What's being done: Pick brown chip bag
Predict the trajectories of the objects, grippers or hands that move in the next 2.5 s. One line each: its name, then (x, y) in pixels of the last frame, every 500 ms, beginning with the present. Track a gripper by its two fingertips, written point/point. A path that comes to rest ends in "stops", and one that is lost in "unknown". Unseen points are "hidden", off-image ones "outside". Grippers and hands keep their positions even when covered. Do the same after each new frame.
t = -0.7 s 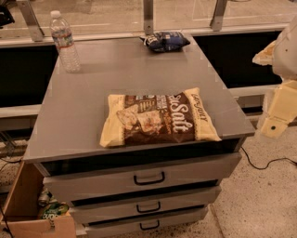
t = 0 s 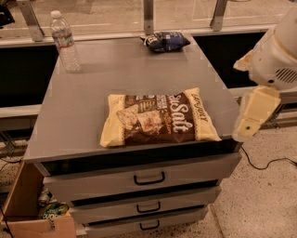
brown chip bag: (159, 119) (159, 119) (158, 119) (156, 119) (153, 116) (152, 97)
robot gripper: (239, 139)/(234, 67) (208, 139)/(207, 77) (189, 137)/(190, 86) (176, 132)/(180, 94) (171, 120)/(175, 99) (174, 98)/(179, 82)

